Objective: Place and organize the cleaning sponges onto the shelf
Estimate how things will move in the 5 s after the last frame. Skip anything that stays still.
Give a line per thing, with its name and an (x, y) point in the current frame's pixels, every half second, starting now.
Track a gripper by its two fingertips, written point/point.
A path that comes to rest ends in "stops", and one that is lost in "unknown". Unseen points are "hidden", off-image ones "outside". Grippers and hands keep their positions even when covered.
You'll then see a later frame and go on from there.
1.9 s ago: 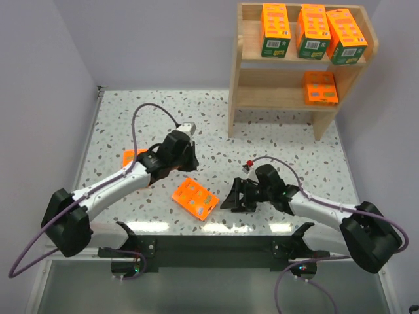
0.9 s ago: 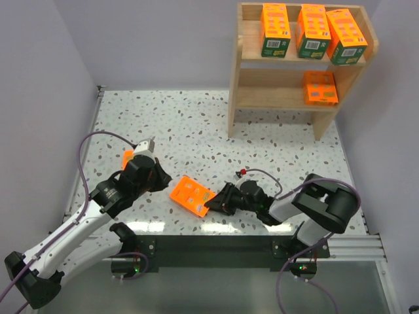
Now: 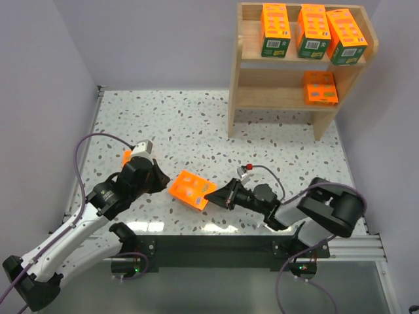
orange sponge box: (192, 190) (252, 144) (262, 139) (287, 109) (289, 95) (295, 92) stops
robot's left gripper: (168, 178)/(168, 178) (166, 180)/(166, 180) (166, 177)/(166, 177) (165, 179)/(166, 179) (165, 180)/(165, 180) (165, 182)/(166, 182) (166, 183)/(166, 183) (166, 184)/(166, 183) (165, 184)/(165, 184) (147, 180)/(148, 180) (103, 169)/(103, 169)
robot's right gripper: (205, 197)/(205, 197) (259, 162)/(259, 162) (264, 151)/(264, 151) (286, 121)/(286, 121) (287, 105)/(287, 105) (294, 104)/(294, 104) (292, 100)/(292, 101) (295, 101)/(295, 101) (298, 96)/(295, 107) (279, 130)/(282, 140) (262, 169)/(269, 177)

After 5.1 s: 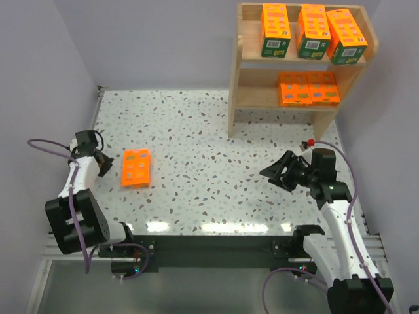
orange sponge box: (136, 168) (158, 168) (191, 167) (193, 169) (195, 183) (197, 190) (198, 195) (202, 201) (205, 206) stops
robot's left gripper: (107, 169)/(107, 169) (153, 170)/(153, 169) (178, 162)/(179, 162) (187, 148)/(187, 148) (201, 158)/(202, 158) (207, 161)/(208, 161) (195, 167)/(195, 167) (219, 186)/(219, 186) (208, 168)/(208, 168) (185, 175)/(185, 175) (181, 177)/(181, 177)
robot's right gripper: (261, 172)/(268, 179) (255, 179)/(264, 186) (251, 185)/(261, 192) (251, 187)/(261, 193) (251, 188)/(261, 194) (251, 189)/(261, 195) (250, 189)/(261, 195) (240, 188)/(251, 192) (227, 195)/(235, 198) (223, 200)/(228, 202) (221, 204)/(223, 205)

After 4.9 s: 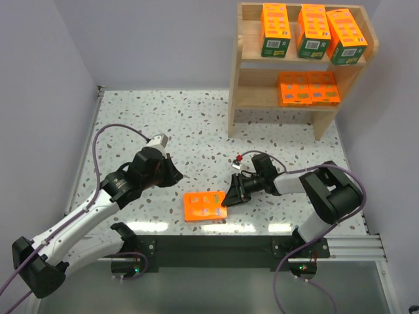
orange sponge box: (205, 206) (203, 206) (205, 195) (235, 143) (260, 113) (272, 91) (261, 87) (258, 90) (262, 89) (267, 88) (267, 88)
robot's left gripper: (181, 175)/(181, 175) (180, 179)/(180, 179) (172, 174)/(172, 174) (164, 171)/(164, 171) (161, 172)/(161, 172) (163, 172)/(163, 172) (163, 172)/(163, 172) (162, 173)/(162, 173) (162, 174)/(163, 174) (161, 175)/(161, 175) (160, 177)/(160, 177)
robot's right gripper: (222, 204)/(224, 205) (220, 203)/(220, 203) (220, 194)/(220, 194) (248, 151)/(248, 151) (280, 112)/(280, 112) (283, 97)/(283, 97) (264, 93)/(264, 93) (261, 104)/(261, 104) (263, 103)/(263, 103) (268, 102)/(268, 102) (269, 99)/(267, 112)

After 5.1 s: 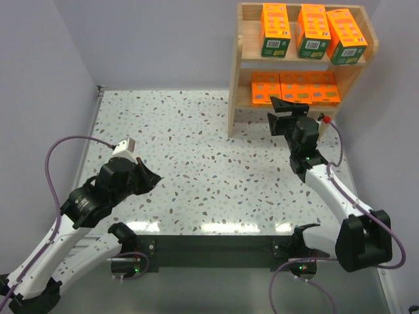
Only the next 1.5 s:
robot's left gripper: (159, 177)/(160, 177) (165, 174)/(166, 174) (158, 159)/(179, 158) (142, 136)/(164, 139)
robot's right gripper: (272, 98)/(269, 113) (260, 125)/(266, 136) (267, 158)/(283, 164) (272, 179)/(290, 187)

